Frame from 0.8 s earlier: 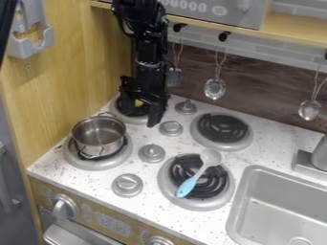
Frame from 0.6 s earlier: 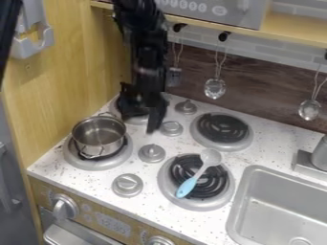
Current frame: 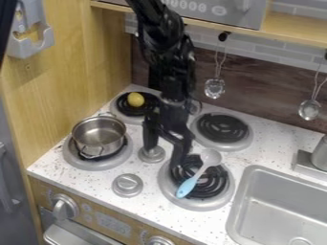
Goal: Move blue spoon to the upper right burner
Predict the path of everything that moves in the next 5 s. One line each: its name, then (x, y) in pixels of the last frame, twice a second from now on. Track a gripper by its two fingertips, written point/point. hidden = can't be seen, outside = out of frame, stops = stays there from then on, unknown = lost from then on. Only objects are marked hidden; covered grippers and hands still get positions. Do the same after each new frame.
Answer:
blue-handled spoon: (199, 173) (199, 173) (199, 173) (199, 173) (200, 173) (207, 163) (221, 134) (221, 125) (220, 124) stops
black robot gripper: (148, 151)/(173, 168) (169, 164)/(197, 182) (169, 178)/(195, 195) (169, 192)/(193, 208) (172, 195)/(190, 207) (182, 185)/(194, 193) (199, 152)/(211, 158) (203, 144)/(214, 149) (203, 142)/(214, 147) (195, 140)/(216, 149) (179, 143)/(205, 155)

